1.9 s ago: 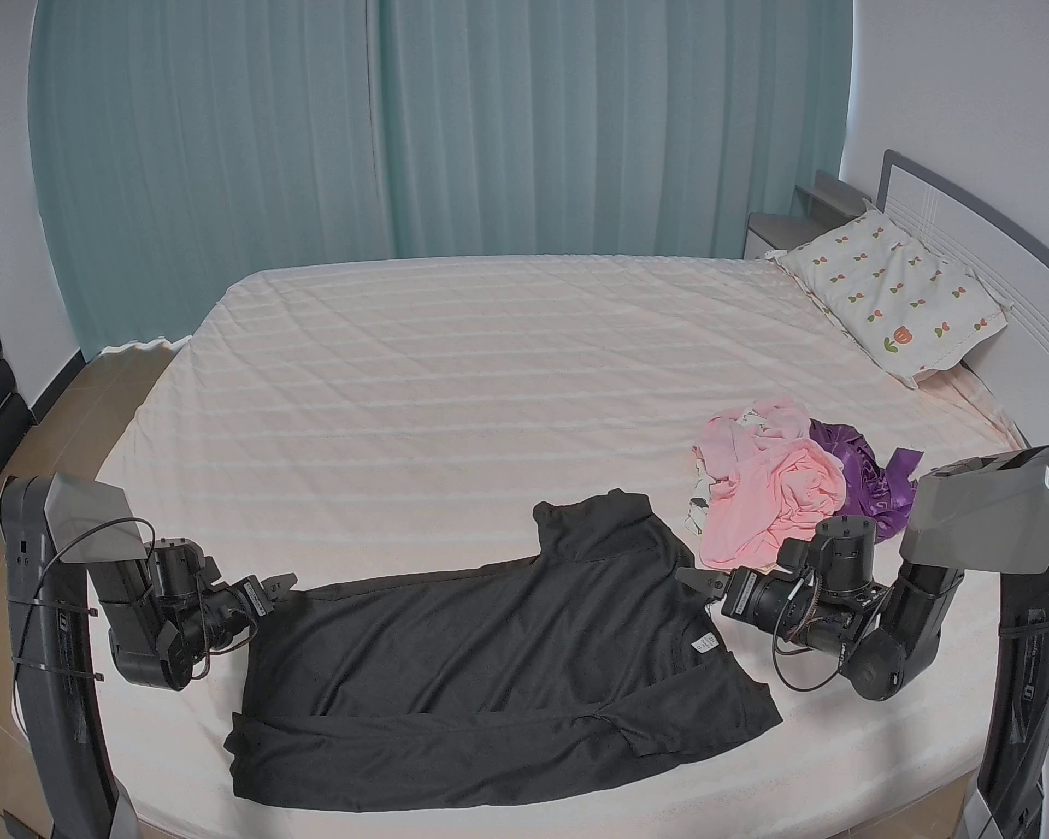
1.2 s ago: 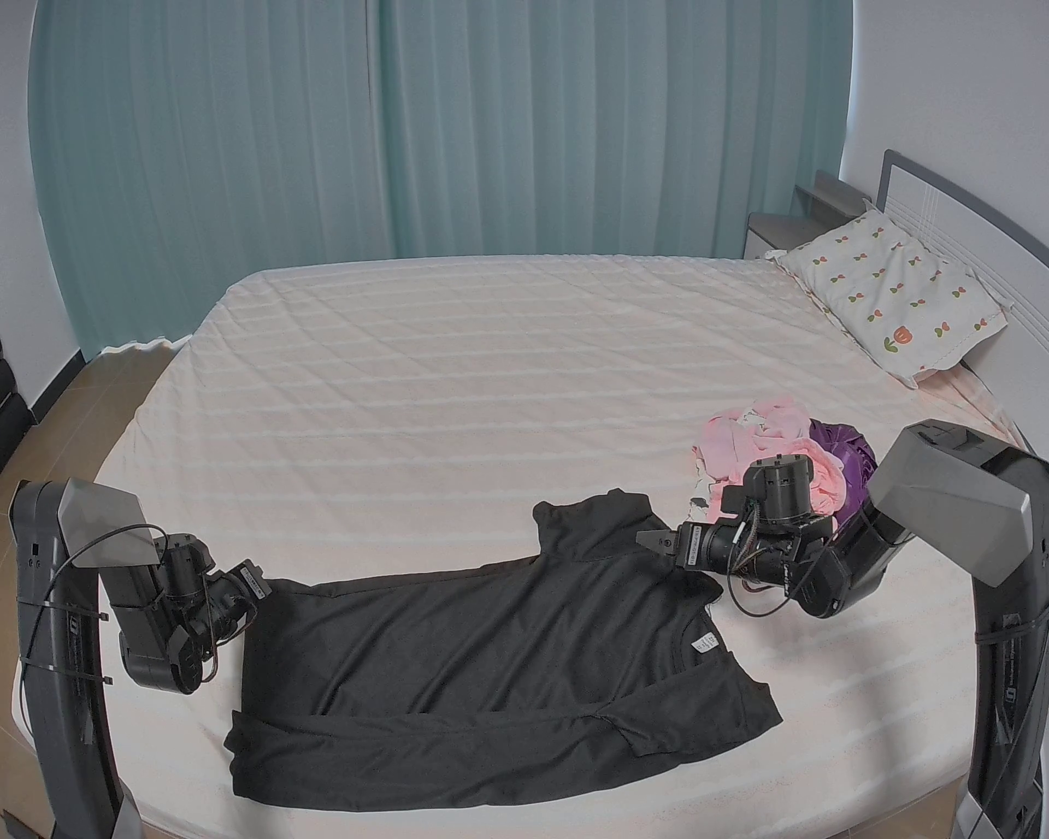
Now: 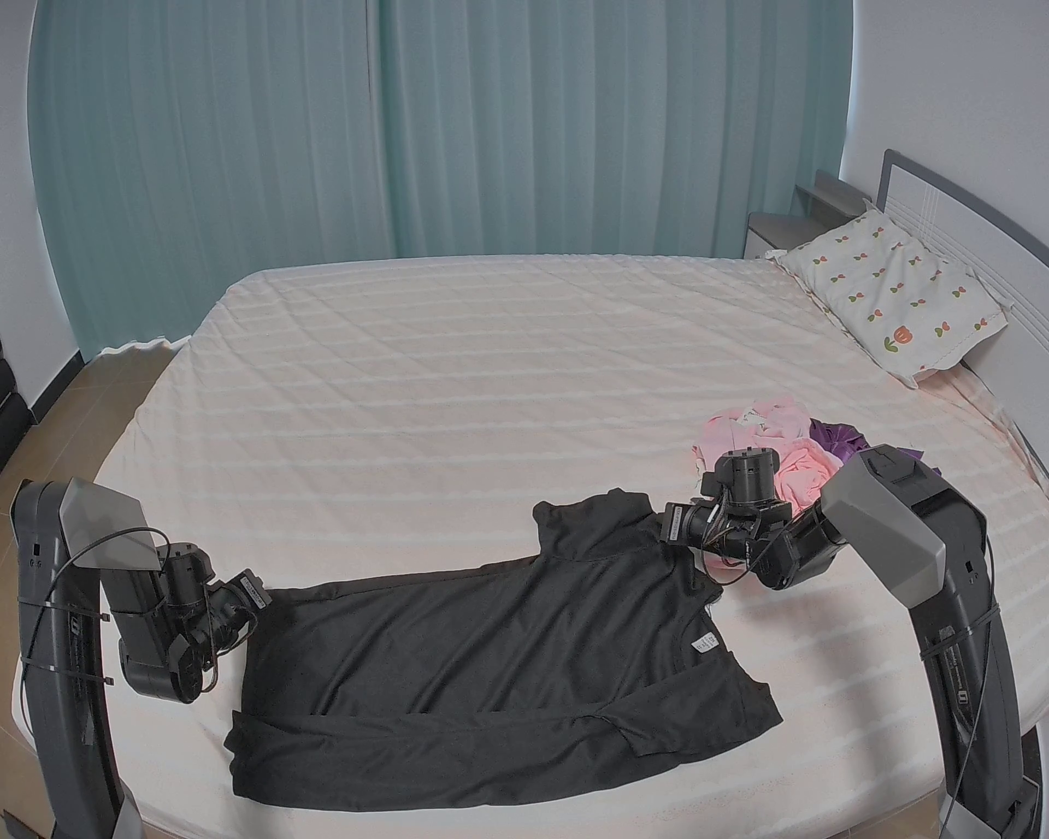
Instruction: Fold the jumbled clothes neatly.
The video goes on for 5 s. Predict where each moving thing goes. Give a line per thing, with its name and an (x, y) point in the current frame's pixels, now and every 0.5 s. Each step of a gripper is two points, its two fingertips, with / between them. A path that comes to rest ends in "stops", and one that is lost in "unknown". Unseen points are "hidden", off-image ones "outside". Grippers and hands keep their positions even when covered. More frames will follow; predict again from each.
black long-sleeved shirt: (498, 672) (499, 672) (500, 672) (500, 672) (500, 672) (500, 671) (499, 664) (497, 655) (495, 646) (494, 638) (490, 638)
robot's left gripper: (258, 583)/(260, 581) (256, 581)/(259, 579) (254, 580)/(256, 578) (254, 583)/(257, 581) (254, 583)/(257, 581) (254, 583)/(256, 581) (237, 559)/(239, 558) (230, 543)/(233, 541) (217, 531)/(220, 529) (207, 526)/(209, 524) (197, 520)/(200, 518)
robot's right gripper: (660, 515)/(663, 516) (680, 530)/(683, 530) (689, 539)/(694, 539) (644, 519)/(695, 526) (621, 532)/(673, 537) (650, 533)/(653, 534) (672, 503)/(675, 504) (682, 473)/(685, 473) (679, 473)/(682, 474) (681, 461)/(683, 462) (680, 461)/(683, 462)

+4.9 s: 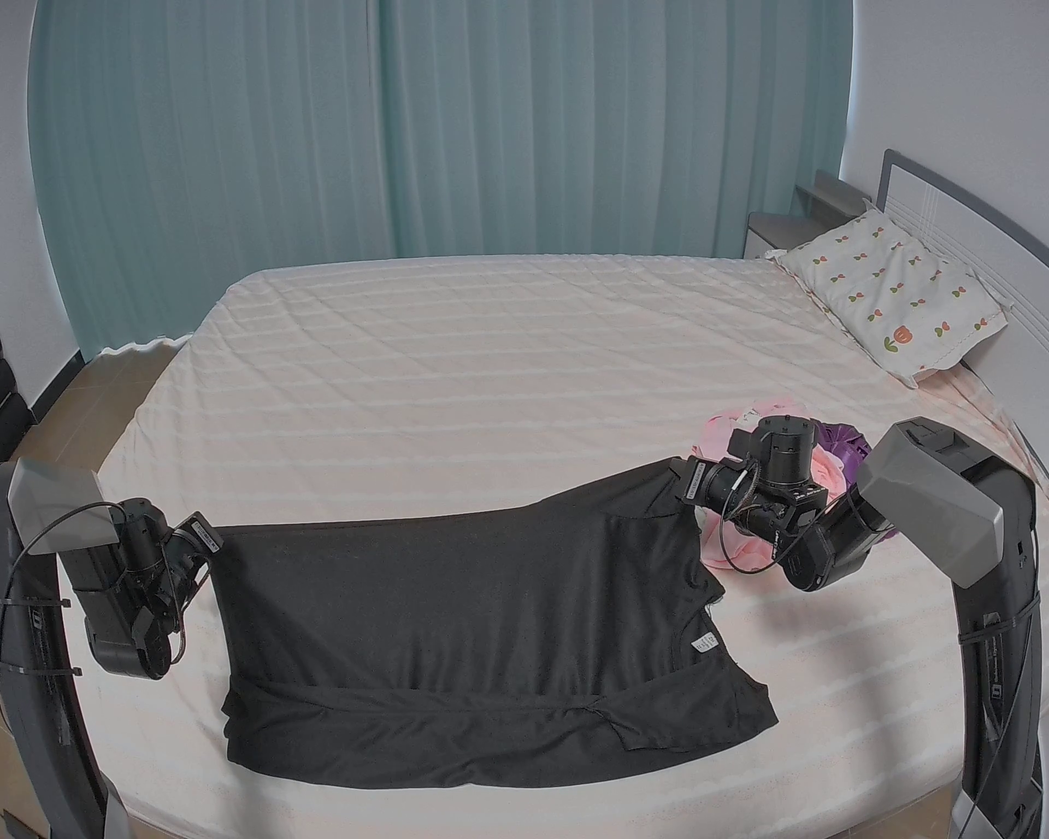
black long-sleeved shirt: (490, 634) (490, 653) (490, 671) (492, 681) (495, 687) stops
robot's left gripper: (198, 520)/(200, 518) (200, 527)/(202, 525) (208, 553)/(211, 551) (208, 599)/(211, 599) (224, 656)/(227, 655) (197, 675)/(245, 655) (190, 616)/(217, 568) (203, 624)/(232, 576) (205, 631)/(234, 584) stops
robot's right gripper: (679, 461)/(682, 461) (687, 488)/(690, 488) (705, 533)/(708, 533) (715, 603)/(718, 603) (710, 644)/(718, 643) (692, 630)/(743, 629) (663, 590)/(715, 595) (651, 619)/(704, 623) (676, 623)/(678, 623) (676, 610)/(679, 610) (653, 577)/(710, 580)

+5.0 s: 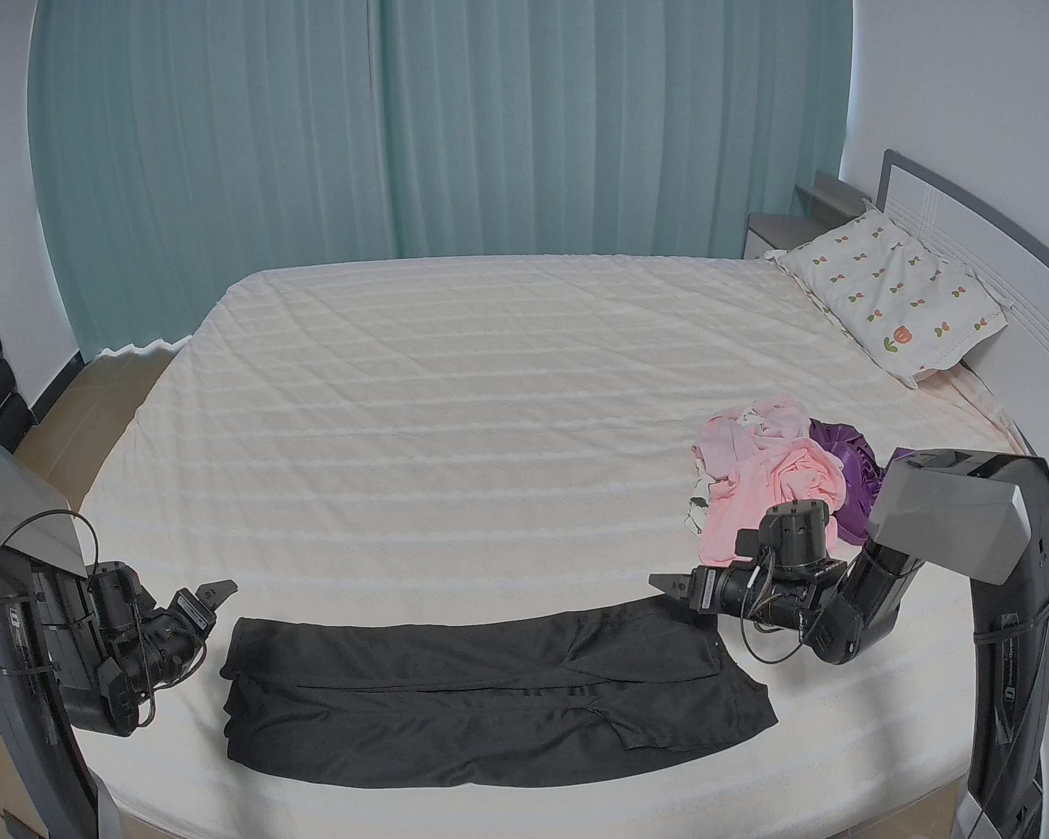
robot's left gripper: (205, 633)/(234, 586) (209, 642)/(238, 595) (212, 646)/(242, 599) (213, 646)/(242, 599) (213, 646)/(242, 599) (213, 647)/(242, 600) (213, 648)/(242, 601) (212, 648)/(242, 601) (212, 648)/(242, 601) (210, 648)/(245, 607) (209, 655)/(247, 616)
robot's right gripper: (653, 577)/(710, 580) (579, 590)/(641, 581) (558, 615)/(615, 598) (587, 600)/(591, 599) (554, 599)/(583, 591) (582, 566)/(648, 566) (620, 581)/(681, 590) (653, 602)/(666, 604) (663, 593)/(666, 593) (643, 582)/(694, 592) (671, 588)/(733, 600)

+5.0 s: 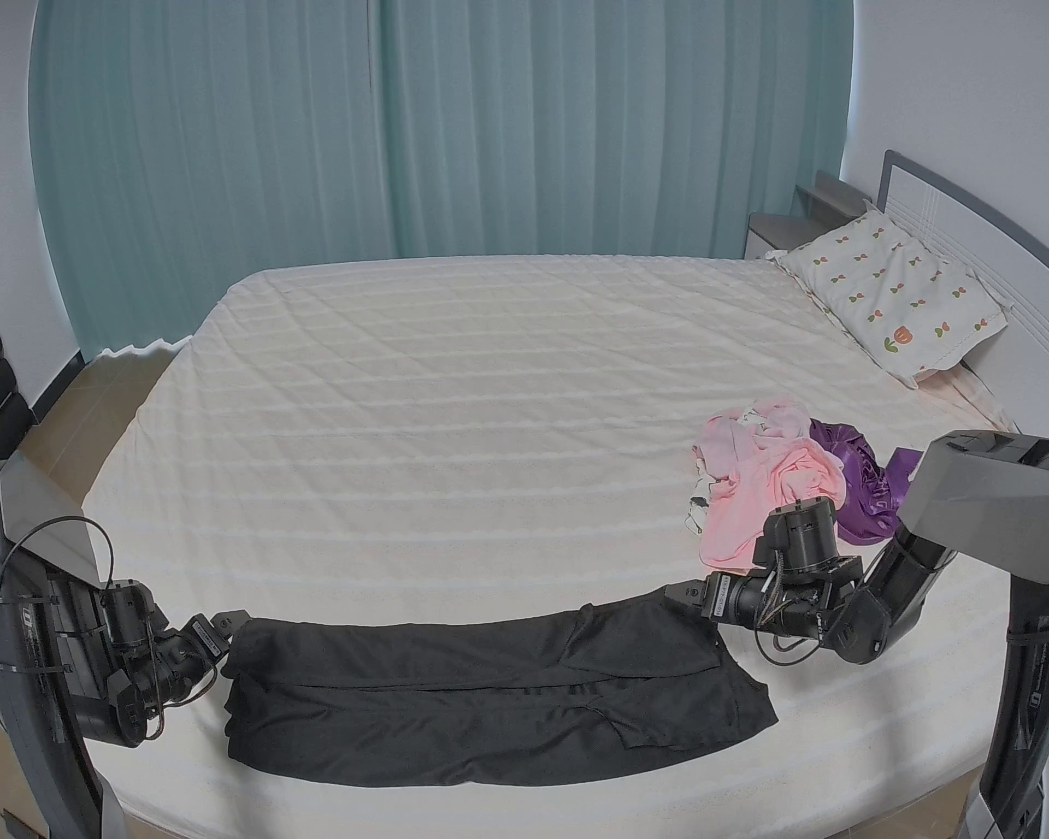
black long-sleeved shirt: (498, 688) (503, 665) (518, 665) (541, 672) stops
robot's left gripper: (209, 655)/(247, 616) (211, 664)/(253, 627) (212, 665)/(254, 628) (234, 671)/(277, 635) (272, 686)/(331, 670) (290, 679)/(297, 677) (281, 674)/(284, 673) stops
robot's right gripper: (671, 588)/(733, 600) (688, 592)/(748, 609) (685, 595)/(746, 612) (688, 603)/(749, 619) (690, 609)/(751, 624) (704, 618)/(764, 632) (741, 644)/(800, 651) (745, 647)/(800, 651) (738, 647)/(788, 643) (758, 657)/(768, 656) (768, 638)/(770, 638)

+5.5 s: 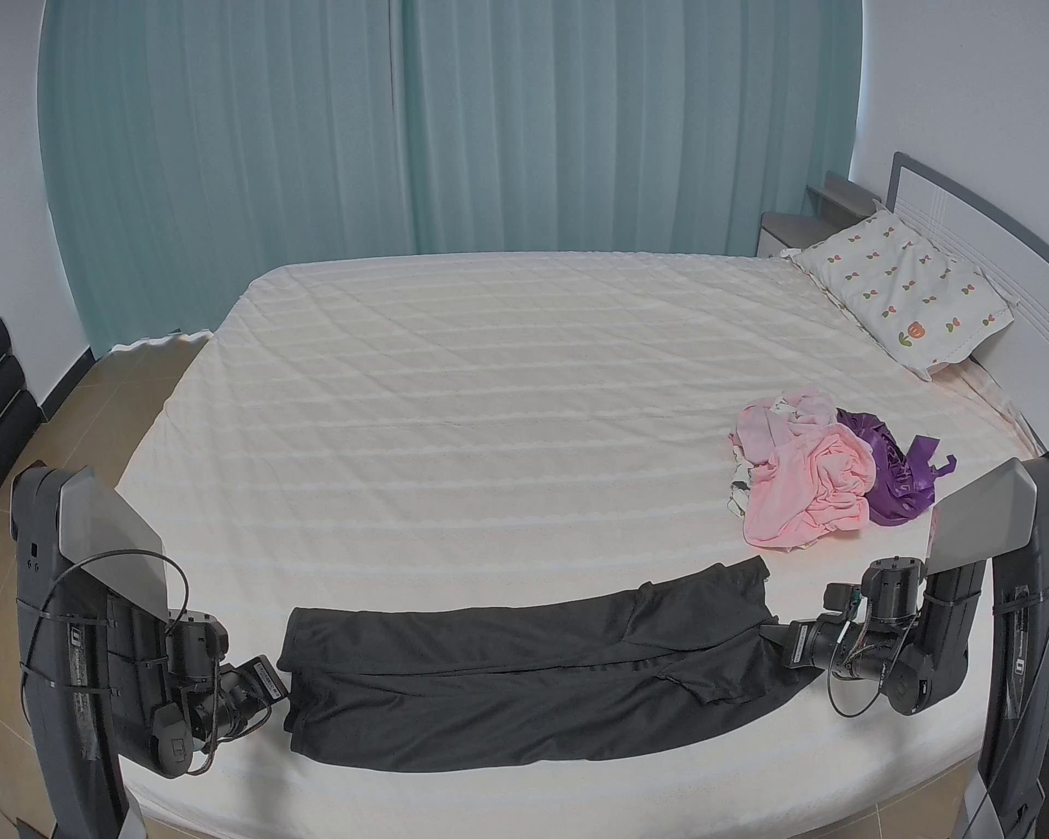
robot's left gripper: (269, 678)/(272, 676) (265, 675)/(278, 667) (277, 676)/(325, 644) (285, 685)/(339, 662) (288, 675)/(291, 673) (280, 671)/(283, 670) (254, 684)/(306, 654) (225, 621)/(271, 583) (283, 597)/(332, 563) (294, 618)/(346, 587) (288, 620)/(337, 593)
robot's right gripper: (764, 627)/(766, 626) (762, 632)/(764, 632) (761, 636)/(764, 636) (761, 638)/(764, 638) (762, 636)/(765, 636) (762, 636)/(765, 635) (739, 640)/(785, 638) (762, 599)/(805, 609) (759, 592)/(801, 605) stops

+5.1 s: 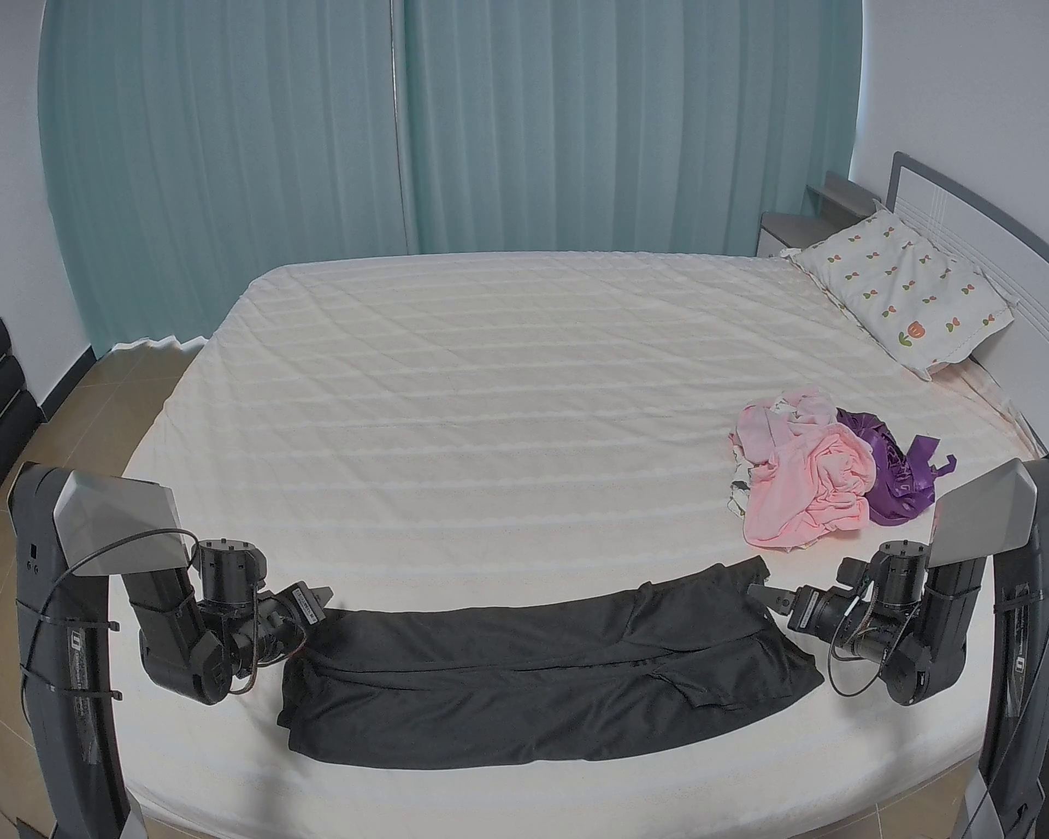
robot's left gripper: (295, 613)/(331, 593) (307, 603)/(310, 601) (303, 603)/(306, 601) (291, 595)/(294, 593) (283, 594)/(296, 582) (288, 606)/(333, 575) (303, 613)/(337, 591) (291, 598)/(294, 597) (279, 601)/(282, 600) (257, 608)/(299, 578) (276, 586)/(321, 543)
robot's right gripper: (752, 587)/(794, 599) (734, 574)/(778, 586) (739, 571)/(762, 579) (753, 560)/(755, 561) (754, 559)/(756, 560) (750, 561)/(752, 562) (749, 562)/(752, 563) (750, 562)/(752, 563) (752, 561)/(754, 562) (737, 554)/(778, 572) (750, 537)/(794, 558)

